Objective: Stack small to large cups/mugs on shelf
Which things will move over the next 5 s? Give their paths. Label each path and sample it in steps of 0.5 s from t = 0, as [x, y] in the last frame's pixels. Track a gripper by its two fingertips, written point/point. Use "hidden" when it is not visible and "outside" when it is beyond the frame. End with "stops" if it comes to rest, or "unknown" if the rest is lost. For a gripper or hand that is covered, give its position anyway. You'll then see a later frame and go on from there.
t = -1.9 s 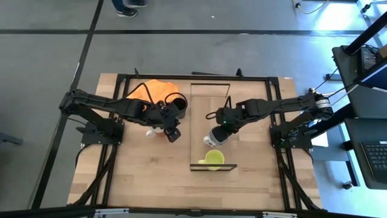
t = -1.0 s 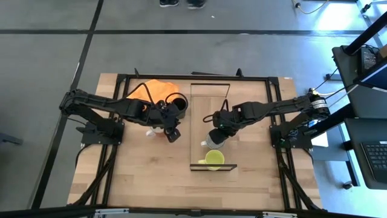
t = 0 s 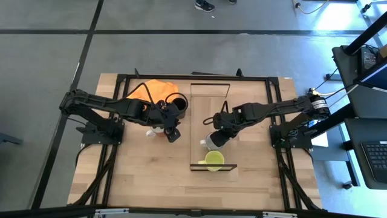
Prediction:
robot's right gripper: [221, 140]/[223, 138] [224, 138]/[226, 137] [222, 140]/[224, 138] [219, 140]/[222, 139] [220, 141]/[222, 140] [222, 140]/[224, 138] [223, 138]/[226, 137] [223, 140]/[225, 138] [222, 142]/[224, 140] [217, 132]/[219, 130] [235, 122]/[238, 119]

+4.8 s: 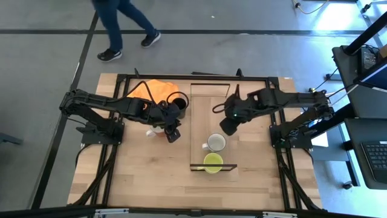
robot's left gripper: [180, 122]/[181, 124] [179, 133]/[179, 135] [179, 135]/[179, 137] [180, 135]/[180, 138] [180, 133]/[181, 135] [180, 133]/[181, 135] [180, 133]/[181, 135] [180, 133]/[181, 135] [181, 133]/[182, 135] [181, 136]/[181, 138] [187, 136]/[188, 139]
robot's right gripper: [228, 121]/[231, 119] [240, 128]/[242, 126] [234, 141]/[236, 139] [229, 144]/[231, 142] [227, 144]/[229, 142] [226, 145]/[228, 143] [226, 146]/[227, 144] [228, 145]/[230, 143] [229, 140]/[231, 138] [229, 139]/[231, 137] [234, 128]/[236, 126]

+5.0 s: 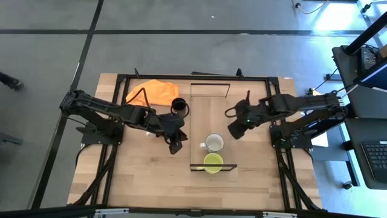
robot's left gripper: [187, 136]/[188, 139] [185, 145]/[185, 147] [181, 150]/[182, 152] [177, 139]/[178, 141] [163, 124]/[165, 126] [155, 114]/[156, 116] [152, 113]/[154, 114] [156, 114]/[158, 117] stops
robot's right gripper: [234, 128]/[236, 126] [241, 142]/[243, 140] [242, 154]/[244, 152] [234, 148]/[235, 146] [229, 136]/[231, 134] [228, 126]/[230, 125] [229, 125]/[231, 123] stops

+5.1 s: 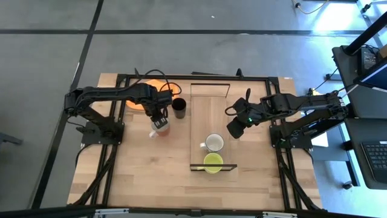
red and white mug: [160, 128] [159, 128] [158, 128] [158, 128] [158, 128] [158, 128] [158, 128] [159, 129] [163, 127] [175, 121] [191, 115]
robot's left gripper: [156, 117]/[158, 120] [155, 117]/[157, 120] [156, 119]/[158, 122] [159, 112]/[161, 115] [155, 116]/[156, 118] [156, 116]/[158, 119] [156, 117]/[158, 120] [157, 119]/[157, 119] [159, 117]/[159, 117] [169, 110]/[169, 110] [189, 99]/[189, 99]
robot's right gripper: [231, 125]/[233, 123] [231, 125]/[233, 123] [232, 125]/[234, 123] [232, 123]/[234, 121] [232, 123]/[235, 121] [232, 123]/[235, 121] [232, 123]/[235, 121] [232, 123]/[235, 121] [234, 123]/[237, 121] [250, 112]/[252, 111] [259, 109]/[262, 108]

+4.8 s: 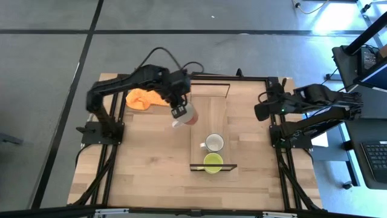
red and white mug: [186, 115] [199, 114] [207, 118] [209, 121] [209, 122] stops
robot's left gripper: [181, 103]/[181, 103] [198, 102]/[198, 103] [207, 106]/[207, 107] [208, 109]/[208, 109] [209, 111]/[209, 111] [209, 112]/[209, 112] [209, 112]/[209, 112] [209, 112]/[209, 112] [208, 114]/[208, 114] [210, 115]/[210, 116] [213, 111]/[213, 113]
robot's right gripper: [258, 107]/[260, 105] [253, 115]/[256, 115] [246, 118]/[248, 117] [238, 118]/[241, 117] [232, 124]/[234, 124] [231, 125]/[231, 125] [226, 126]/[226, 126] [223, 128]/[223, 128] [222, 129]/[222, 129] stops

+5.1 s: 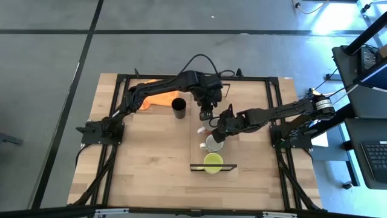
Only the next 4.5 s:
robot's left gripper: [211, 111]/[212, 114] [212, 112]/[212, 114] [211, 112]/[211, 114] [207, 109]/[208, 112] [203, 125]/[203, 128] [200, 133]/[201, 135] [200, 129]/[201, 132] [201, 129]/[202, 131] [189, 105]/[190, 107] [176, 91]/[178, 94]
robot's right gripper: [222, 131]/[222, 131] [221, 131]/[221, 131] [222, 130]/[222, 130] [223, 131]/[223, 131] [224, 130]/[224, 130] [227, 128]/[227, 128] [228, 128]/[228, 128] [229, 127]/[229, 127] [230, 124]/[230, 124] [232, 118]/[236, 116]

